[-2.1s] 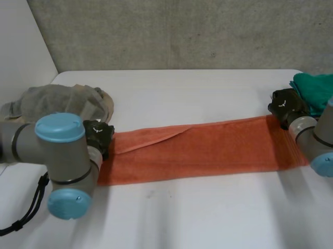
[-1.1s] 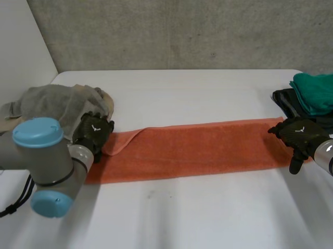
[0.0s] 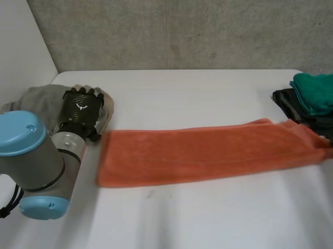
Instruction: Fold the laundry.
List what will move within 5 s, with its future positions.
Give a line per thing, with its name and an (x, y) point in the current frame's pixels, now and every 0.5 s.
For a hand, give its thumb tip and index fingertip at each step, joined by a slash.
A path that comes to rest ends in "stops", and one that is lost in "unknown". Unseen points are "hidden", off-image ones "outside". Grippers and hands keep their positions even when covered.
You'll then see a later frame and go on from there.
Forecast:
orange towel: (213, 154) (206, 155) (187, 157) (183, 161) (174, 162) (168, 161) (166, 162) (165, 162) (164, 157) (189, 114) (240, 63)
left robot hand: (96, 139)/(101, 96) (92, 133)/(97, 85) (123, 140)/(134, 93) (142, 148)/(155, 101) (123, 136)/(131, 84) (121, 133)/(128, 81) (138, 144)/(148, 94) (148, 150)/(161, 101) (147, 149)/(164, 100) (151, 140)/(168, 89) (161, 126)/(181, 70)
right robot hand: (332, 151)/(329, 139) (151, 150)/(142, 135) (194, 161)/(176, 129) (226, 155)/(207, 125) (200, 152)/(179, 114) (186, 159)/(163, 110) (195, 163)/(173, 116) (192, 179)/(171, 135) (178, 190)/(158, 154) (202, 130)/(187, 104) (242, 61)/(233, 39)

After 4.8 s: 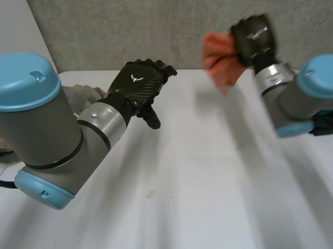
orange towel: (228, 60) (259, 68) (289, 76) (320, 85) stops
grey towel: (58, 110) (58, 110) (58, 110) (58, 110) (69, 101) (79, 91) (102, 103) (134, 130) (166, 157) (169, 157) (171, 158)
left robot hand: (156, 126)/(174, 73) (168, 126)/(190, 67) (179, 126)/(206, 61) (191, 126)/(222, 56) (146, 101)/(166, 54) (100, 76)/(111, 52) (86, 85)/(94, 69) (92, 117)/(102, 98) (99, 148)/(111, 128) (98, 145)/(106, 125) (98, 141)/(101, 123)
right robot hand: (242, 61)/(233, 39) outside outside outside outside (269, 158)/(249, 112) (259, 168)/(238, 122) (241, 185)/(219, 139) (224, 202)/(201, 157) (243, 178)/(227, 133) (261, 154)/(252, 110)

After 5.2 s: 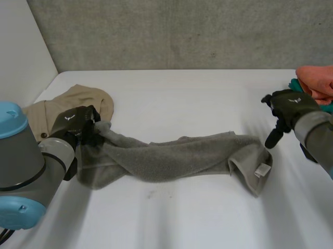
grey towel: (172, 158) (173, 158) (191, 139) (189, 138) (182, 144) (174, 149) (174, 149) (175, 148) (178, 147) (180, 146) (190, 155)
left robot hand: (98, 140)/(99, 122) (101, 139)/(102, 120) (89, 127)/(88, 106) (93, 131)/(92, 111) (101, 140)/(101, 121) (109, 148)/(110, 132) (87, 170)/(99, 137) (79, 181)/(98, 150) (91, 165)/(108, 141) (99, 153)/(112, 136) (83, 168)/(98, 149)
right robot hand: (269, 145)/(263, 101) (258, 186)/(256, 148) (305, 124)/(293, 100) (300, 121)/(285, 101) (277, 140)/(263, 120) (255, 158)/(240, 140) (258, 160)/(242, 139) (258, 164)/(241, 142) (257, 166)/(239, 144) (260, 162)/(243, 141) (297, 154)/(276, 136)

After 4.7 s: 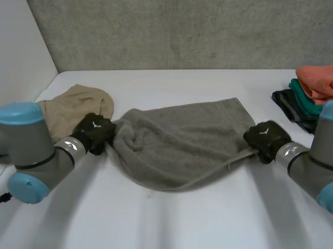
grey towel: (180, 145) (197, 161) (197, 60) (180, 80) (193, 161) (200, 154) (208, 157) (208, 156) (219, 163) (205, 163) (191, 162)
left robot hand: (101, 150)/(113, 135) (72, 179)/(88, 158) (83, 9)/(87, 1) (91, 87)/(96, 65) (74, 214)/(92, 189) (100, 154)/(110, 135) (125, 133)/(135, 102) (121, 161)/(133, 115) (101, 153)/(110, 104) (129, 159)/(141, 114) (157, 164)/(172, 123)
right robot hand: (262, 158)/(246, 139) (320, 151)/(297, 134) (318, 9)/(314, 1) (271, 96)/(260, 77) (318, 184)/(298, 165) (294, 146)/(280, 131) (291, 142)/(274, 104) (315, 168)/(302, 146) (294, 122)/(284, 99) (269, 155)/(254, 128) (243, 188)/(224, 158)

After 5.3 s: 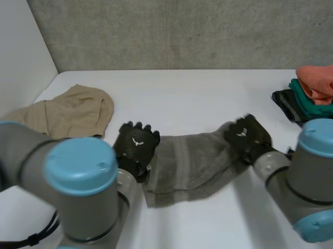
grey towel: (190, 166) (181, 168) (175, 168) (173, 168) (172, 169) (171, 169) (171, 168) (194, 140) (254, 68) (315, 16) (318, 50)
left robot hand: (145, 177)/(157, 135) (152, 150)/(164, 102) (151, 163)/(160, 119) (144, 176)/(152, 133) (145, 162)/(160, 116) (151, 152)/(170, 104) (151, 154)/(170, 107) (153, 150)/(173, 102) (160, 138)/(180, 87) (166, 128)/(187, 75) (172, 132)/(195, 78)
right robot hand: (242, 157)/(226, 136) (207, 151)/(191, 105) (194, 164)/(177, 116) (201, 175)/(182, 133) (197, 189)/(175, 148) (188, 200)/(164, 159) (187, 197)/(165, 156) (209, 167)/(190, 129) (269, 88)/(258, 60) outside outside

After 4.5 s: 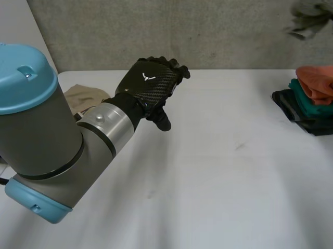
orange towel: (320, 85) (319, 88) (318, 91) stops
grey towel: (315, 16) (318, 50) (320, 77) stops
khaki shorts: (57, 122) (57, 122) (57, 122) (57, 122) (57, 122) (58, 122) (125, 123) (171, 133) (174, 139) (178, 135) (190, 134)
left robot hand: (166, 128)/(187, 75) (172, 132)/(195, 78) (180, 132)/(205, 74) (164, 117)/(193, 52) (61, 112)/(68, 80) (63, 110)/(69, 93) (131, 98)/(136, 81) (148, 99)/(159, 66) (129, 129)/(143, 99) (148, 164)/(161, 143) (162, 138)/(170, 103)
right robot hand: outside outside outside outside (248, 155)/(223, 105) (261, 160)/(240, 110) (274, 155)/(257, 105) (265, 168)/(248, 116) (239, 177)/(224, 136) (226, 142)/(215, 117) (251, 116)/(239, 81)

